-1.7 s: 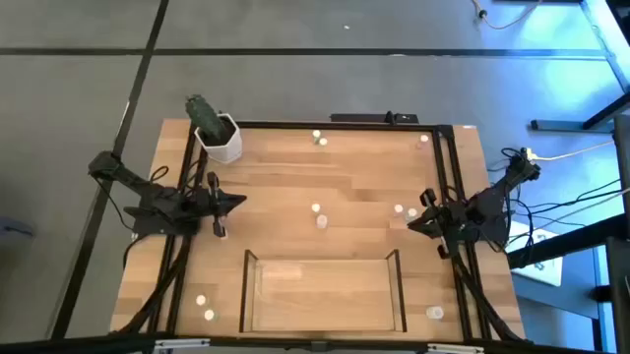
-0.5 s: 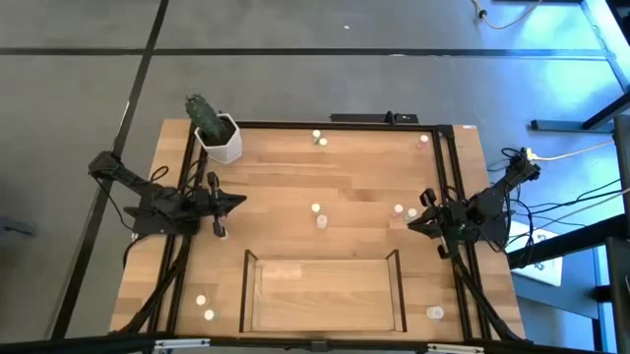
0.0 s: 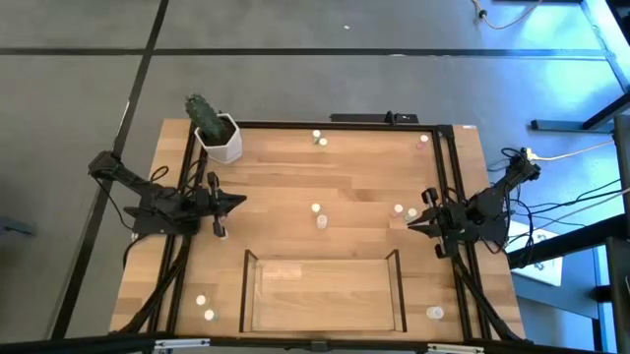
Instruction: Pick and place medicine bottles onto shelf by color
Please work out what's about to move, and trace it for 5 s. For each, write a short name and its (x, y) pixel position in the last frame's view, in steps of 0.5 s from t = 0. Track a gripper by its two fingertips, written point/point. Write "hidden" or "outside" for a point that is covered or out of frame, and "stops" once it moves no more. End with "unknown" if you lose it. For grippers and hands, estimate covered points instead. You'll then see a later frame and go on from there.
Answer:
robot's left gripper: (247, 199)/(247, 199) (248, 199)/(248, 199) (241, 191)/(241, 191) (239, 169)/(239, 169) (238, 179)/(238, 179) (231, 191)/(231, 191) (232, 184)/(232, 185) (233, 184)/(233, 184) (235, 185)/(235, 185) (234, 191)/(236, 193) (231, 188)/(238, 194)
robot's right gripper: (407, 227)/(407, 225) (407, 227)/(407, 225) (407, 227)/(407, 225) (407, 227)/(407, 225) (406, 220)/(405, 218) (407, 219)/(406, 217) (416, 209)/(416, 207) stops

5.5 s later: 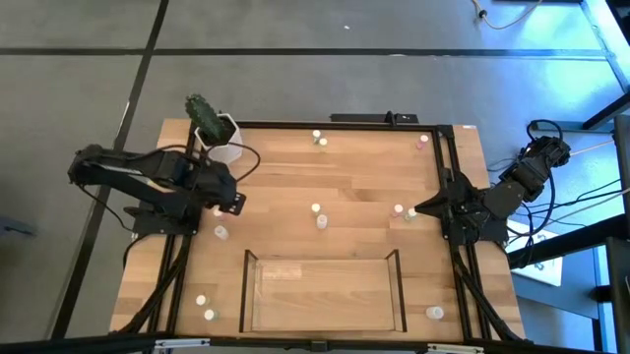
robot's left gripper: (223, 204)/(232, 207) (219, 206)/(228, 209) (219, 206)/(228, 209) (219, 206)/(228, 209) (219, 204)/(229, 207) (214, 203)/(229, 212) (218, 200)/(234, 211) (233, 196)/(246, 209) (272, 191)/(283, 203) (266, 198)/(275, 212) (230, 206)/(239, 222)

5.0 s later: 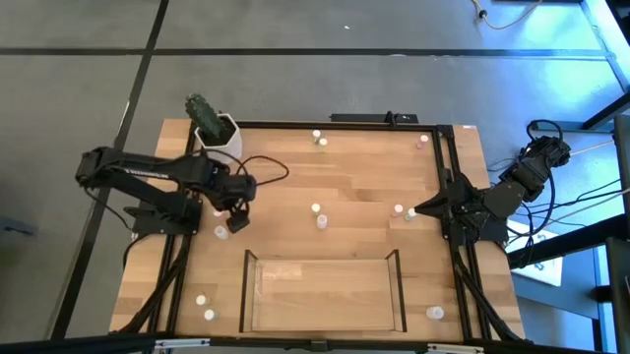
robot's left gripper: (230, 206)/(239, 222) (214, 212)/(222, 229) (213, 221)/(224, 237) (213, 226)/(224, 241) (215, 224)/(226, 239) (217, 223)/(227, 238) (217, 226)/(226, 239) (219, 229)/(224, 236) (218, 228)/(222, 234) (210, 208)/(215, 215) (228, 193)/(231, 201)

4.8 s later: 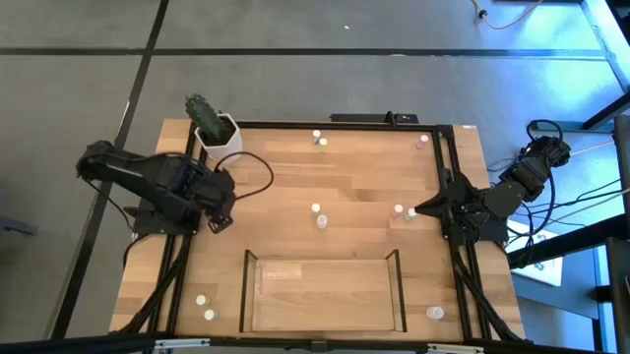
robot's left gripper: (220, 199)/(224, 206) (245, 191)/(247, 200) (263, 202)/(264, 211) (265, 237)/(265, 247) (271, 283)/(270, 294) (274, 290)/(275, 300) (274, 294)/(276, 304) (273, 296)/(276, 305) stops
robot's right gripper: (414, 212)/(414, 210) (414, 212)/(414, 210) (414, 212)/(414, 210) (416, 224)/(416, 221) (422, 236)/(421, 234) (428, 246)/(427, 244) stops

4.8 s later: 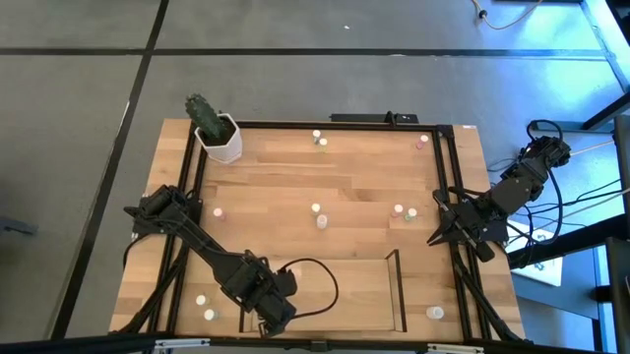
robot's left gripper: (272, 296)/(274, 305) (271, 303)/(273, 313) (271, 305)/(273, 315) (271, 303)/(274, 317) (270, 301)/(275, 318) (269, 294)/(274, 312) (281, 276)/(287, 293) (298, 234)/(306, 249) (301, 202)/(308, 218) (269, 163)/(276, 178) (258, 161)/(266, 175)
robot's right gripper: (428, 246)/(426, 244) (428, 246)/(426, 244) (428, 246)/(426, 244) (428, 246)/(426, 244) (428, 246)/(426, 244) (428, 246)/(426, 244) (428, 246)/(426, 244) (428, 246)/(426, 244) (428, 246)/(426, 244) (411, 222)/(410, 220) (406, 183)/(406, 182)

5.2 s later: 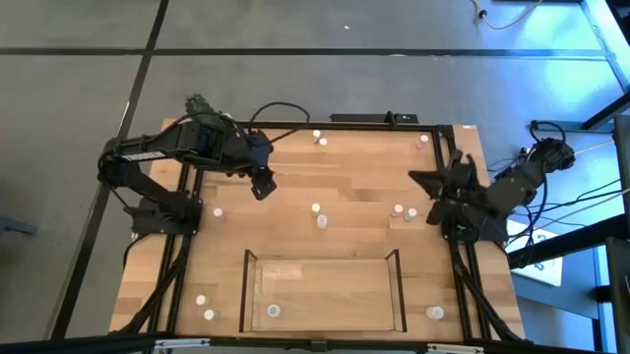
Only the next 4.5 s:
robot's left gripper: (266, 159)/(275, 173) (273, 153)/(282, 166) (273, 153)/(282, 166) (273, 153)/(282, 166) (273, 153)/(282, 166) (273, 154)/(283, 167) (279, 168)/(283, 184) (278, 159)/(282, 176) stops
robot's right gripper: (409, 172)/(409, 171) (416, 179)/(416, 179) (410, 188)/(413, 182) (406, 189)/(413, 175) (393, 194)/(401, 183) (388, 200)/(397, 190) (395, 203)/(403, 193) (394, 203)/(402, 193) (389, 202)/(396, 192) (387, 201)/(395, 192)

